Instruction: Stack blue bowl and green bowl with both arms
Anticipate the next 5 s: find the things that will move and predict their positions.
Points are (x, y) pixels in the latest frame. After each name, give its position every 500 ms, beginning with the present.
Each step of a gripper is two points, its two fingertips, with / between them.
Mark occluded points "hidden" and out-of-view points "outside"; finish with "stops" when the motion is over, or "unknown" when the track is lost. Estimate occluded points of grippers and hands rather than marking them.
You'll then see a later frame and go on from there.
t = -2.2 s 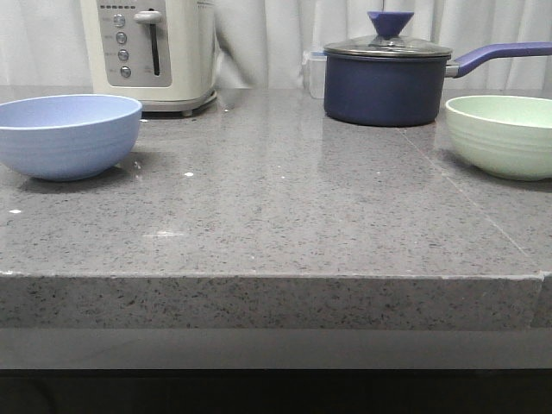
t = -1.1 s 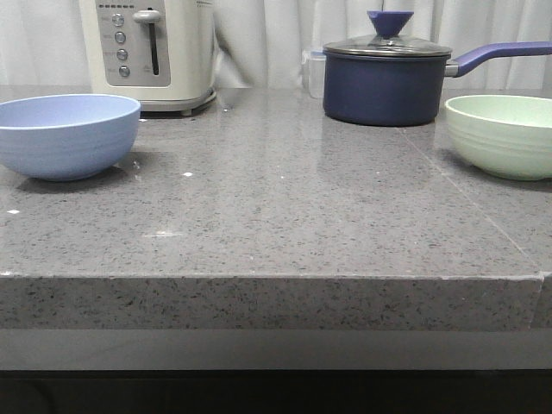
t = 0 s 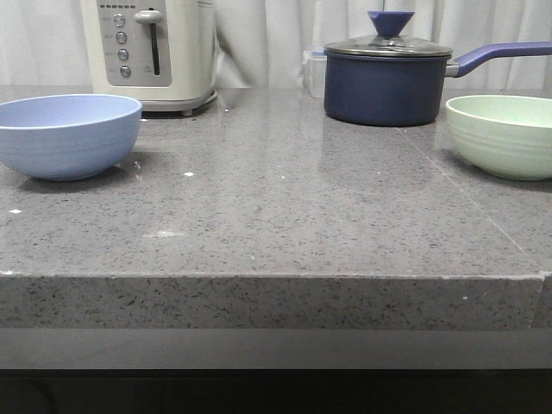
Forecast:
green bowl: (523, 138) (523, 138) (523, 138) (523, 138) (522, 135) (518, 120) (463, 75) (355, 85) (300, 118) (303, 132) (305, 138)
right gripper: outside outside outside outside outside outside (485, 45)/(497, 53) (407, 72)/(420, 79) (352, 104)/(365, 108) (353, 117)/(366, 120) (352, 122)/(364, 125)

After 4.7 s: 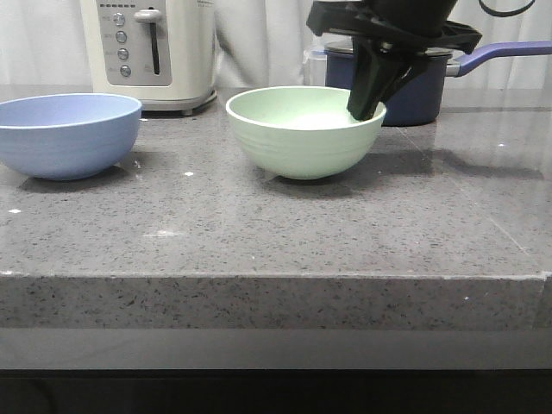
green bowl: (305, 133) (304, 141) (304, 141) (304, 141) (304, 141) (301, 141) stops
right gripper: (355, 117)/(367, 121) (349, 124)/(362, 127) (385, 107)/(397, 110) (421, 89)/(433, 94) (435, 87)/(447, 93) (416, 109)/(430, 116) (397, 131)/(413, 139) (386, 145)/(405, 154) stops

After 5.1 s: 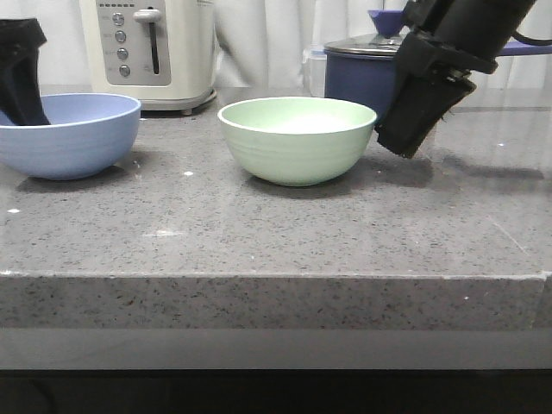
blue bowl: (62, 137) (72, 135) (121, 66) (228, 29) (292, 68) (301, 88) (297, 104) (296, 109) stops
left gripper: (47, 129)/(28, 135) (30, 114)/(17, 123) (73, 47)/(61, 56) (174, 9)/(162, 19) (241, 44)/(228, 54) (255, 62)/(234, 70) (260, 65)/(223, 72) (258, 22)/(209, 29) outside outside outside

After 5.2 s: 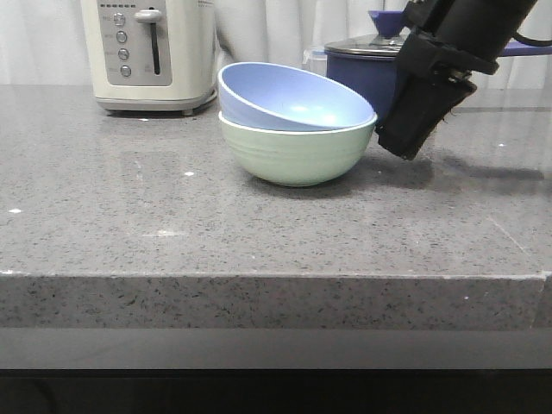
right gripper: (386, 148)/(406, 157) (387, 148)/(407, 157) (418, 66)/(438, 76) outside outside outside outside outside outside outside outside

